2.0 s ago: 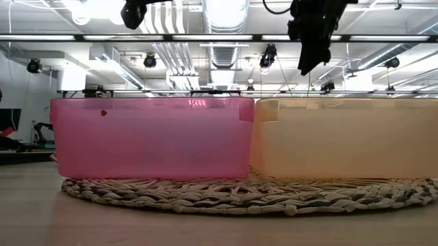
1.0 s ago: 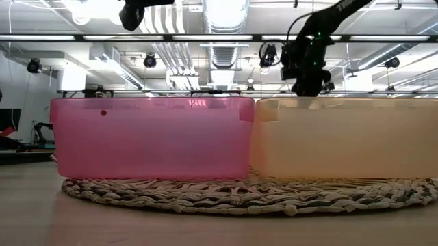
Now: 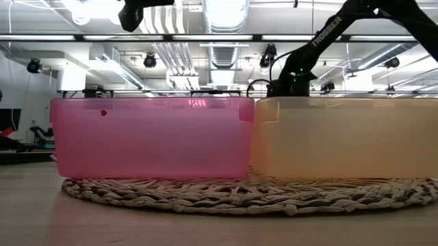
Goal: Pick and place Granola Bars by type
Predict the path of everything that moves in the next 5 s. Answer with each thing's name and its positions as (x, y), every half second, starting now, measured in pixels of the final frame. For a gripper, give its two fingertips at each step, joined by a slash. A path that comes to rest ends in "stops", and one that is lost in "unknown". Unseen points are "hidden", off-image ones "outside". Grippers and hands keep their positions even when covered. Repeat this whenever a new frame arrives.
white and brown granola bar: hidden hidden hidden hidden hidden hidden hidden hidden (307, 90) (302, 68) (293, 82)
robot's right gripper: (299, 145)/(295, 147) (298, 150)/(293, 150) (300, 155)/(295, 155) (300, 156)/(297, 156) (299, 156)/(298, 156) (305, 151)/(303, 151) (301, 130)/(300, 130) (304, 117)/(302, 118) (301, 86)/(299, 88) (291, 65)/(290, 68) (278, 87)/(278, 90)

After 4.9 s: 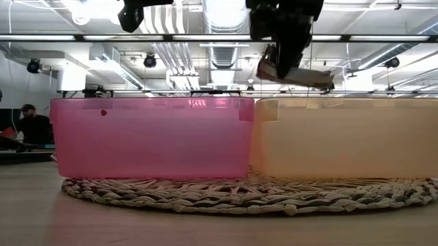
robot's left gripper: (173, 2)/(173, 2) (172, 3)/(172, 3) (171, 4)/(171, 4) (171, 4)/(171, 4) (171, 4)/(171, 4) (171, 4)/(171, 4) (171, 5)/(171, 5) outside (141, 15)/(141, 15) (118, 41)/(118, 41) (98, 58)/(98, 58)
robot's right gripper: (280, 80)/(279, 82) (267, 108)/(267, 110) (266, 112)/(266, 114) (269, 114)/(269, 116) (272, 116)/(271, 121) (272, 115)/(271, 119) (275, 90)/(275, 90) (283, 25)/(283, 25) (286, 17)/(286, 17) (285, 26)/(285, 26) (286, 26)/(286, 26)

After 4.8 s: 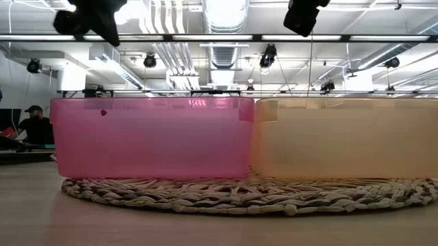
robot's left gripper: (116, 47)/(116, 47) (101, 59)/(101, 59) (100, 73)/(101, 73) (92, 82)/(104, 84) (95, 110)/(112, 110) (92, 130)/(109, 130) (89, 147)/(106, 148) (83, 153)/(100, 156) (81, 153)/(98, 156) (86, 154)/(102, 156) (81, 160)/(99, 162)

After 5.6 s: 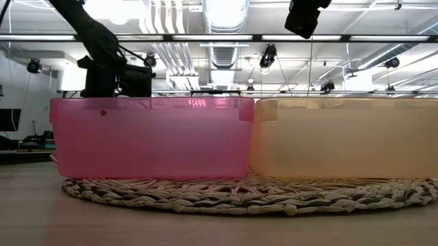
red and white granola bar: (86, 161) (86, 161) hidden hidden (152, 72) (172, 31) (190, 36) (191, 69) (191, 101) hidden hidden
robot's left gripper: (88, 162)/(96, 162) (90, 161)/(95, 162) (95, 156)/(99, 156) (109, 133)/(113, 133) (162, 76)/(165, 74) (185, 34)/(188, 30) (206, 41)/(208, 35) (192, 88)/(192, 84) (188, 112)/(188, 109) stops

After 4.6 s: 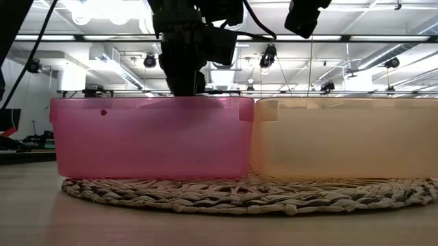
robot's left gripper: (188, 113)/(187, 110) (188, 113)/(187, 110) (187, 116)/(186, 109) (186, 115)/(185, 109) (172, 110)/(172, 110) (209, 20)/(209, 20) outside outside outside stops
robot's right gripper: (287, 27)/(287, 27) (287, 27)/(287, 27) (287, 27)/(287, 27) (287, 27)/(287, 27) (287, 27)/(287, 27) (289, 30)/(289, 30) (293, 36)/(293, 36) (304, 60)/(304, 60) (312, 74)/(312, 74) (310, 97)/(310, 97) (308, 114)/(308, 114)

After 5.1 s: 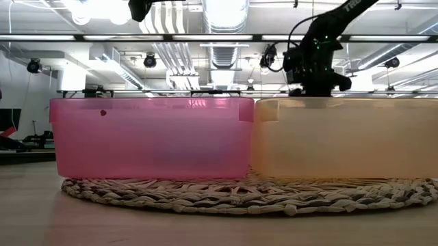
robot's left gripper: outside (184, 4)/(184, 4) (184, 5)/(184, 5) (184, 5)/(184, 5) (183, 7)/(183, 7) (182, 9)/(182, 9) (182, 9)/(182, 9) (182, 9)/(182, 9) (182, 9)/(182, 9) (182, 9)/(182, 9) (181, 12)/(181, 12)
robot's right gripper: (310, 120)/(310, 120) (309, 133)/(309, 133) (313, 142)/(313, 142) (315, 143)/(308, 141) (315, 144)/(305, 141) (319, 158)/(309, 156) (318, 160)/(311, 158) (316, 159)/(313, 158) (314, 148)/(312, 148) (303, 123)/(301, 123) (300, 97)/(299, 98)

